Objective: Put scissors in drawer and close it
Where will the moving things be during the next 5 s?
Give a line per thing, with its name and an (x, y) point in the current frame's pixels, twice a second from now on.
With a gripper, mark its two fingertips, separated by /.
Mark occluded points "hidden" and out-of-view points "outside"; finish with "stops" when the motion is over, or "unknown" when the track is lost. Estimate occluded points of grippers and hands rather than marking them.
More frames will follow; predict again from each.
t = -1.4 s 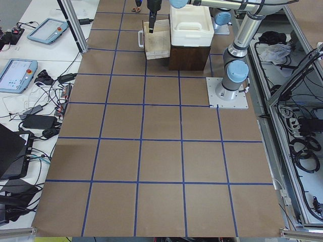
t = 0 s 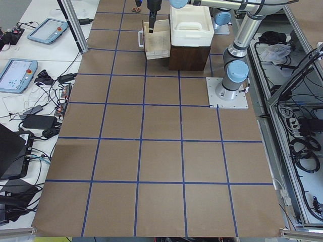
robot's right gripper: outside outside outside outside outside outside outside outside outside (141, 1)/(131, 0) (141, 3)/(131, 3)

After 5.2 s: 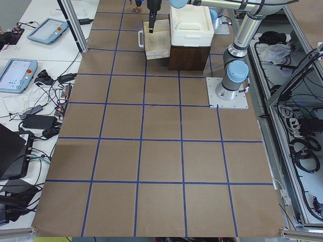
orange-handled scissors: (136, 8) (136, 8) (137, 8) (137, 8) (137, 3) hidden (139, 2) (144, 14) (149, 26) (152, 33) (154, 39)
robot's right gripper: (141, 4)/(132, 4) (141, 5)/(132, 5) (140, 6)/(134, 6) (139, 6)/(136, 6) (138, 2)/(135, 2) outside outside (148, 12)/(144, 12) (153, 26)/(149, 25) (157, 34)/(153, 34) (157, 37)/(153, 37)

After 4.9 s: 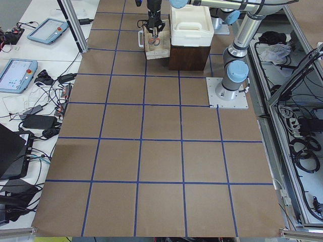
robot's left gripper: (151, 33)/(152, 24) (151, 33)/(153, 24) (151, 33)/(153, 24) (151, 33)/(153, 24) (151, 33)/(153, 24) (152, 34)/(153, 24) (152, 35)/(153, 25) (146, 34)/(147, 24) (136, 33)/(136, 24) (130, 38)/(131, 29) (132, 47)/(132, 39)
robot's right gripper: (157, 37)/(154, 37) (156, 37)/(152, 37) (157, 37)/(150, 37) (153, 26)/(141, 24) (149, 13)/(140, 6) outside outside outside outside outside outside

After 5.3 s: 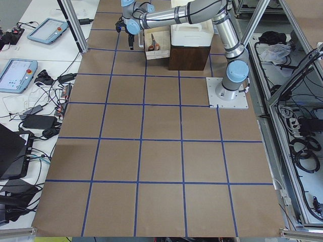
wooden drawer with white handle: (156, 39) (157, 39) (157, 39) (158, 39) (161, 38) (164, 38) (170, 38) (176, 37) (178, 37) stops
robot's left gripper: (132, 50)/(133, 42) (134, 51)/(134, 44) (136, 51)/(136, 43) (139, 48)/(138, 40) (141, 44)/(141, 37) (144, 43)/(144, 36) (150, 41)/(149, 34) (158, 41)/(157, 35) (162, 41)/(161, 35) (163, 41)/(162, 35) (157, 37)/(157, 30)

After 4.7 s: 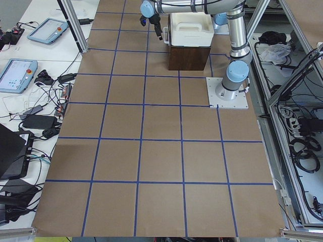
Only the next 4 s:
robot's left gripper: (162, 40)/(161, 34) (152, 33)/(152, 26) (148, 25)/(149, 16) (148, 23)/(148, 15) (149, 26)/(150, 18) (151, 32)/(152, 23) stops

